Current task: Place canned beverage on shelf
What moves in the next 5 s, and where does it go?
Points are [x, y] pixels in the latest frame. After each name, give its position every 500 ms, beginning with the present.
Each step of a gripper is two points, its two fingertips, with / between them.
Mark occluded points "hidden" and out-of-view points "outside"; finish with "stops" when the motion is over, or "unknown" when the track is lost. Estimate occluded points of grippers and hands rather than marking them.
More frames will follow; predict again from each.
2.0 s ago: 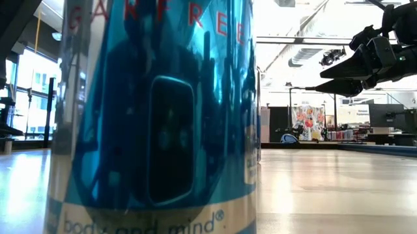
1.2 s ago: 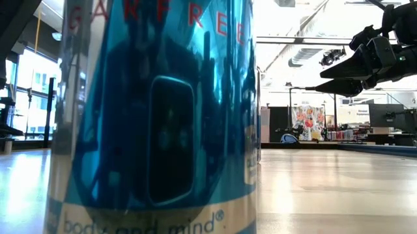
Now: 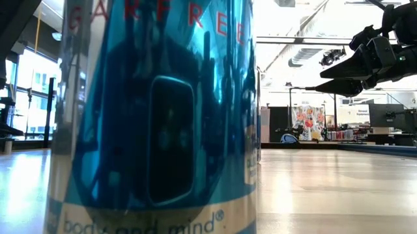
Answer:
robot's left gripper: [170, 80]/[205, 76] [168, 60]/[206, 57] [168, 74]/[208, 72] [170, 86]/[209, 82] [168, 86]/[206, 83] [169, 83]/[205, 82] [171, 82]/[200, 82] [178, 82]/[191, 82] [179, 83]/[184, 83] [170, 83]/[192, 85] [171, 84]/[199, 85]

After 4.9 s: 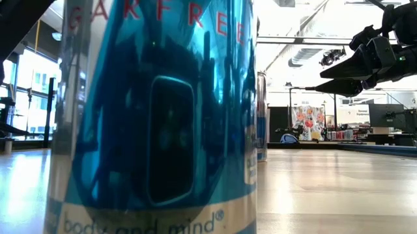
robot's left gripper: [170, 83]/[199, 83] [173, 85]/[197, 86] [176, 84]/[195, 85] [171, 52]/[191, 52] [159, 8]/[177, 7] [155, 26]/[171, 26] [157, 41]/[171, 42] [155, 50]/[168, 52] [154, 52]/[168, 53] [151, 51]/[171, 54] [148, 40]/[174, 42]

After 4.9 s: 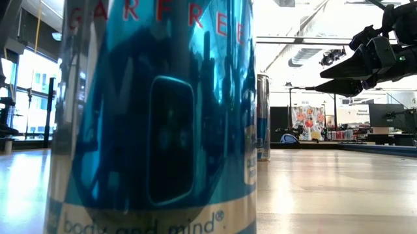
robot's left gripper: [149, 43]/[174, 47] [155, 31]/[184, 26] [187, 39]/[221, 25] [208, 54]/[244, 43] [208, 33]/[247, 13] [231, 23]/outside [248, 60]/[295, 38] [246, 66]/[290, 48] [249, 81]/[291, 66] [254, 80]/[284, 70] [257, 75]/[277, 69]

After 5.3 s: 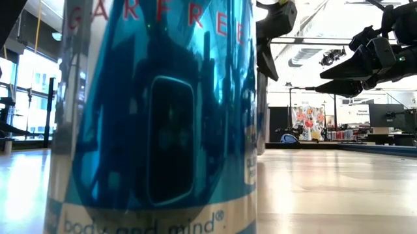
robot's left gripper: [251, 67]/[272, 61] [231, 38]/[251, 30] outside [188, 21]/[202, 17] [186, 38]/[198, 34] [187, 51]/[198, 48] [185, 51]/[197, 48] [184, 51]/[195, 49] [184, 49]/[196, 47] [184, 51]/[196, 48] [180, 52]/[196, 49]

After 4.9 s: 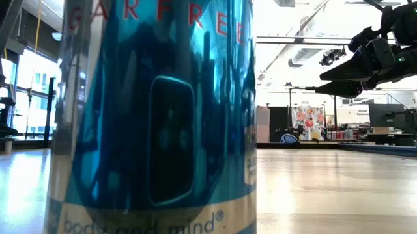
robot's left gripper: [181, 52]/[195, 49] [180, 52]/[196, 49] [176, 51]/[195, 48] [174, 44]/[196, 37] [169, 27]/[197, 12] [168, 18]/outside outside outside outside outside outside
robot's right gripper: [321, 79]/[314, 90] [321, 79]/[314, 90] [321, 79]/[314, 90] [321, 79]/[314, 90] [321, 79]/[314, 90] [321, 80]/[314, 91] [321, 80]/[314, 91] [321, 80]/[314, 91] [321, 80]/[314, 91] [316, 84]/[315, 91] [312, 73]/[318, 100]

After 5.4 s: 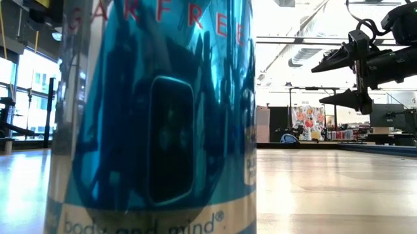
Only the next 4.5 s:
robot's left gripper: outside [162, 41]/[181, 29] outside [134, 13]/outside [118, 11]/outside [111, 22]/[106, 11] stops
robot's right gripper: [312, 73]/[318, 100] [312, 73]/[318, 100] [312, 74]/[318, 100] [312, 74]/[318, 100] [312, 74]/[318, 100] [312, 74]/[318, 100] [312, 74]/[318, 100] [312, 74]/[318, 100] [311, 70]/[317, 96] outside/[319, 29]

